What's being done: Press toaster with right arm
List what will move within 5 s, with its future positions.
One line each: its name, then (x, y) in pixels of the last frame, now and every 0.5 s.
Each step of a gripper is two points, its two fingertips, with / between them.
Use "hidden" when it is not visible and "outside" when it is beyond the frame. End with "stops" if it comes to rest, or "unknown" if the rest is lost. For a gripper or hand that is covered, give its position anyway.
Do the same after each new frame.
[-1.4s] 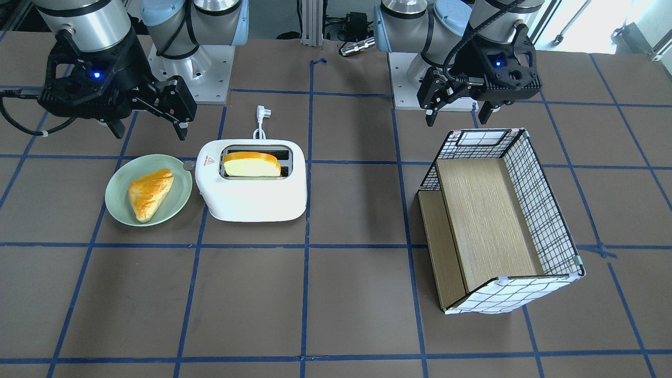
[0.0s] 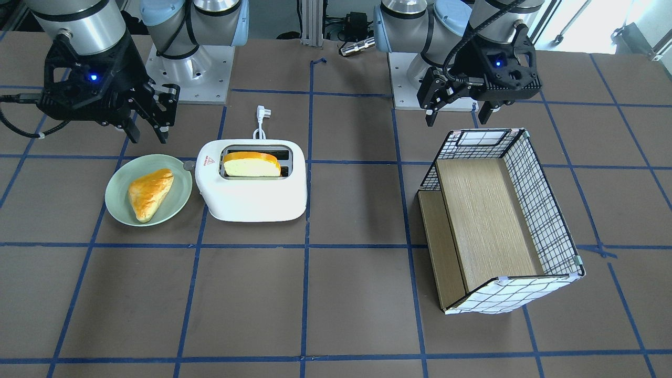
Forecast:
robot's right gripper: (164, 140)/(137, 139) (134, 132)/(134, 132) (137, 136)/(137, 136) (159, 144)/(159, 144) (175, 152)/(175, 152) (183, 154)/(182, 155) (185, 158)/(185, 158) (190, 162)/(190, 163) (190, 164)/(190, 164) (190, 167)/(190, 167) (190, 169)/(190, 169)

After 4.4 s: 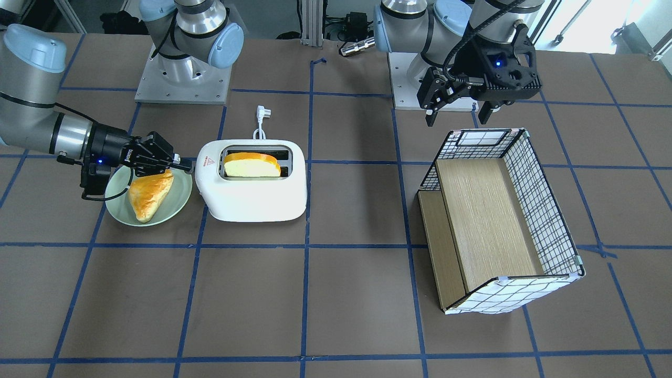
robot's right gripper: (190, 166)/(190, 166) (190, 169)/(190, 169) (192, 171)/(192, 171) (194, 175)/(194, 175) (197, 177)/(197, 177) (196, 176)/(196, 176) (172, 166)/(171, 166) (106, 128)/(106, 128) (122, 112)/(103, 109) (174, 130)/(119, 119) (179, 135)/(121, 125)

